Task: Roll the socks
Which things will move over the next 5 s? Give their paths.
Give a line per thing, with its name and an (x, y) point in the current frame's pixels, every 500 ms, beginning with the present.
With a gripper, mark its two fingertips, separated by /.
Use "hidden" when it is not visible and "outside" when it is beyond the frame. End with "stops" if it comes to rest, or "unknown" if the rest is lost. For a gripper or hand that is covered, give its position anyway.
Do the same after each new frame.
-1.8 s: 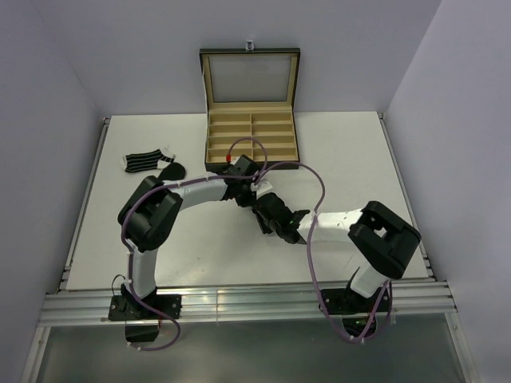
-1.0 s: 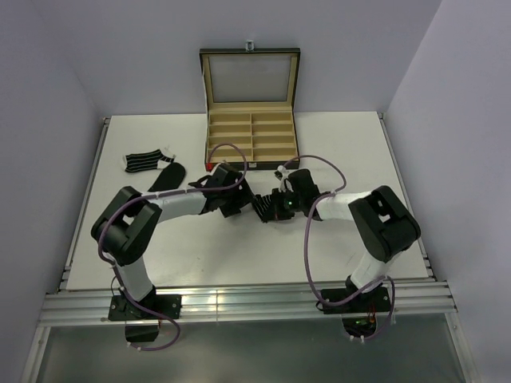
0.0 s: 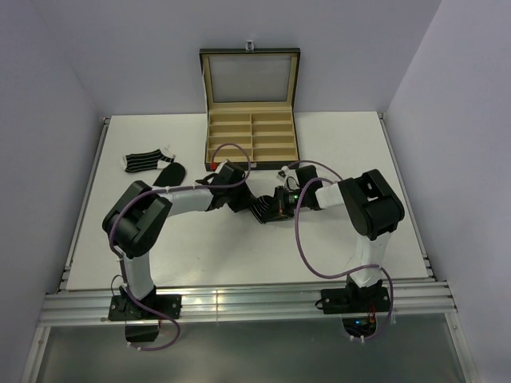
robot's left gripper: (248, 206)/(256, 201) (252, 204)/(253, 203) (253, 204)/(254, 203) (253, 204)/(254, 203) (244, 208)/(259, 201) (234, 215)/(253, 205) (240, 211)/(255, 202) (247, 205)/(248, 205) (247, 205)/(247, 205) (247, 205)/(247, 205) (239, 208)/(251, 204)
robot's right gripper: (262, 219)/(262, 219) (264, 213)/(269, 213) (255, 214)/(264, 209) (258, 220)/(264, 215) (262, 215)/(262, 215) (258, 218)/(258, 218) (259, 218)/(259, 218) (259, 215)/(262, 216) (248, 215)/(259, 209) (248, 222)/(257, 215) (252, 216)/(252, 216)

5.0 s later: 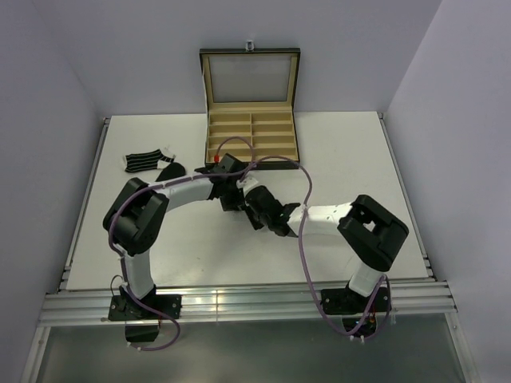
robot's left gripper: (238, 209)/(251, 204) (229, 213)/(246, 205) (226, 217)/(242, 206) (232, 213)/(245, 204) (240, 208)/(244, 205) (243, 207)/(246, 205) (241, 208)/(246, 206) (242, 208)/(246, 206) (233, 209)/(248, 203) (226, 214)/(243, 204) (233, 210)/(246, 202)
robot's right gripper: (252, 216)/(252, 216) (251, 217)/(251, 217) (249, 219)/(249, 219) (251, 218)/(251, 218) (251, 218)/(251, 218) (258, 210)/(265, 210) (247, 216)/(257, 209) (250, 218)/(253, 216) stops

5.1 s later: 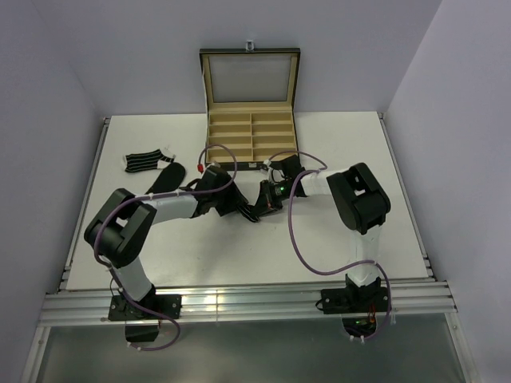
robot's right gripper: (251, 216)/(251, 216) (253, 215)/(254, 216) (251, 205)/(260, 200) (246, 222)/(255, 214) (251, 217)/(251, 217) (253, 217)/(253, 217) (253, 217)/(253, 217) (253, 217)/(253, 217) (253, 217)/(253, 216) (245, 209)/(256, 201) (240, 209)/(252, 200)

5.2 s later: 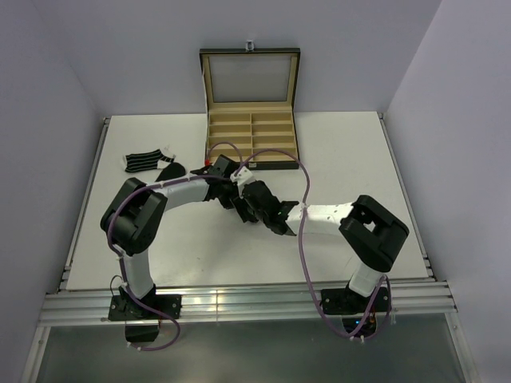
black sock with white stripes: (247, 210) (247, 210) (247, 210) (247, 210) (247, 210) (250, 207) (268, 193) (273, 145) (277, 136) (278, 140) (278, 142)
robot's left gripper: (244, 205)/(244, 205) (244, 205)/(244, 205) (244, 205)/(244, 205) (244, 205)/(244, 205) (243, 205)/(244, 205) (230, 205)/(243, 198) (189, 184)/(210, 169) (128, 187)/(150, 168) (124, 192)/(147, 173) stops
robot's right gripper: (239, 209)/(250, 201) (248, 224)/(259, 216) (247, 220)/(258, 212) (242, 219)/(253, 211) (245, 212)/(248, 211) (252, 213)/(255, 212) (268, 189)/(272, 189) (271, 130)/(274, 131) (278, 135)/(281, 137) (278, 137)/(280, 140) (278, 139)/(280, 142)

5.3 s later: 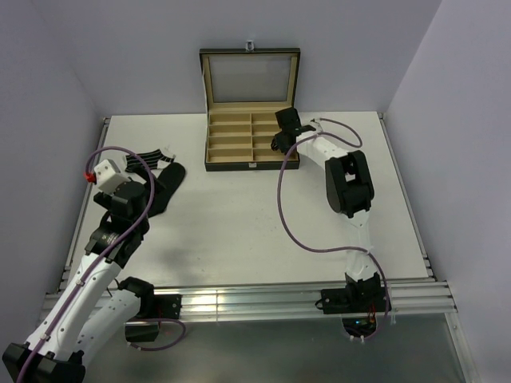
robot's left gripper: (127, 193)/(151, 174) (127, 193)/(151, 174) (128, 193)/(152, 175) (128, 193)/(152, 175) (128, 193)/(152, 175) (128, 192)/(151, 174) (127, 192)/(150, 174) (126, 192)/(150, 174) (127, 193)/(151, 174) (128, 193)/(151, 175) (140, 194)/(164, 178)
robot's right gripper: (279, 143)/(281, 146) (281, 141)/(283, 144) (277, 141)/(280, 145) (271, 134)/(276, 145) (271, 134)/(277, 146) (272, 135)/(278, 147) (278, 145)/(281, 150) (277, 127)/(278, 127) (274, 143)/(275, 143) (268, 140)/(274, 144) (271, 111)/(286, 118)

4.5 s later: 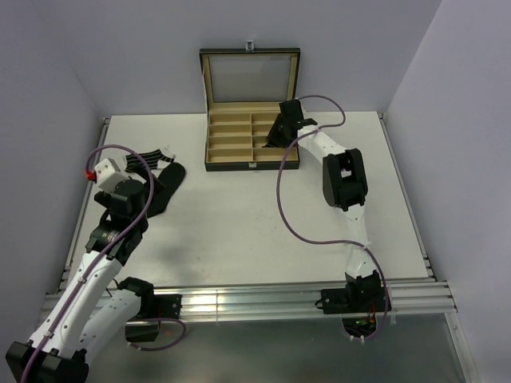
plain black sock: (158, 194) (158, 194) (158, 194) (167, 199) (217, 217) (247, 207) (252, 203) (252, 203) (264, 201) (272, 200) (272, 199)
robot's left gripper: (128, 193)/(152, 175) (141, 193)/(165, 177) (149, 183)/(170, 168) (160, 194)/(179, 180) (217, 223)/(240, 211) (250, 199)/(270, 185) (206, 173)/(231, 161) (176, 184)/(202, 179) (173, 197)/(200, 193) (163, 193)/(188, 184) (163, 194)/(188, 184)
robot's right gripper: (267, 140)/(274, 144) (273, 110)/(288, 115) (289, 166)/(308, 169) (296, 166)/(315, 168) (298, 167)/(317, 169) (301, 175)/(320, 177) (278, 184)/(299, 180) (240, 208)/(261, 202) (249, 210)/(268, 204) (256, 201)/(275, 192) (245, 223)/(255, 216)

